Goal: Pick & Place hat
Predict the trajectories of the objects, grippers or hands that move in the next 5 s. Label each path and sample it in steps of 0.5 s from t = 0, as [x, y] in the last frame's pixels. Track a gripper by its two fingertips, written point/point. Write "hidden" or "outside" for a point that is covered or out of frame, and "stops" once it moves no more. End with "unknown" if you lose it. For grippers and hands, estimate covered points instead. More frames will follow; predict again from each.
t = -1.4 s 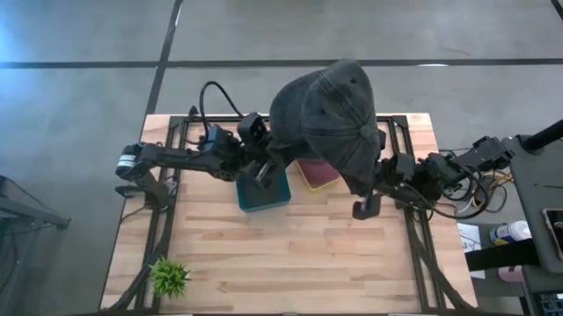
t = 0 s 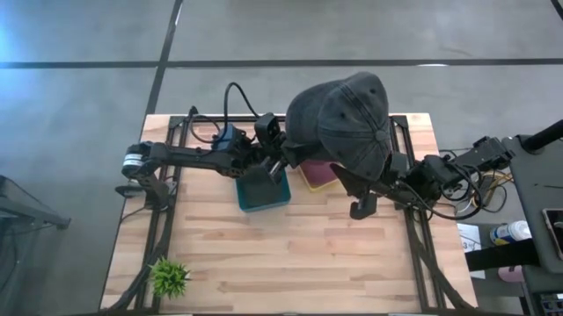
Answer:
dark gray baseball cap: [340, 125] [344, 128] [344, 128] [327, 127] [286, 146] [263, 162] [261, 166] stops
robot's left gripper: [317, 140]/[316, 141] [319, 143]/[319, 143] [325, 141]/[322, 147] [302, 176]/[302, 186] [248, 179]/[251, 185] [236, 187]/[238, 193] [236, 188]/[237, 194] [236, 185]/[238, 191] [235, 184]/[238, 190] stops
robot's right gripper: [332, 165]/[334, 151] [332, 161]/[333, 156] [331, 156]/[331, 156] [338, 145]/[338, 145] [294, 167]/[294, 167] [272, 180]/[272, 180] [270, 186]/[270, 186] [273, 184]/[273, 184] [281, 178]/[282, 174] [284, 177]/[285, 174] [283, 173]/[285, 170]

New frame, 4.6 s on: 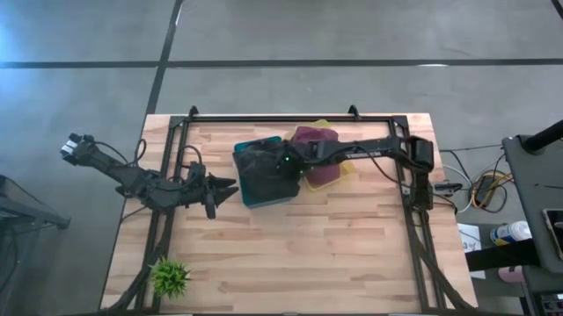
robot's left gripper: [235, 181]/[238, 187] [235, 180]/[238, 186] [236, 180]/[238, 185] [239, 179]/[241, 185] [246, 197]/[243, 206] [238, 169]/[235, 177] [230, 179]/[227, 185] [228, 181]/[225, 188] [231, 186]/[229, 192] stops
robot's right gripper: [284, 177]/[285, 173] [283, 169]/[285, 166] [286, 171]/[287, 169] [305, 190]/[305, 188] [338, 206]/[338, 204] [348, 205]/[347, 203] [350, 193]/[349, 191] [348, 198]/[348, 197] [350, 207]/[349, 205] stops

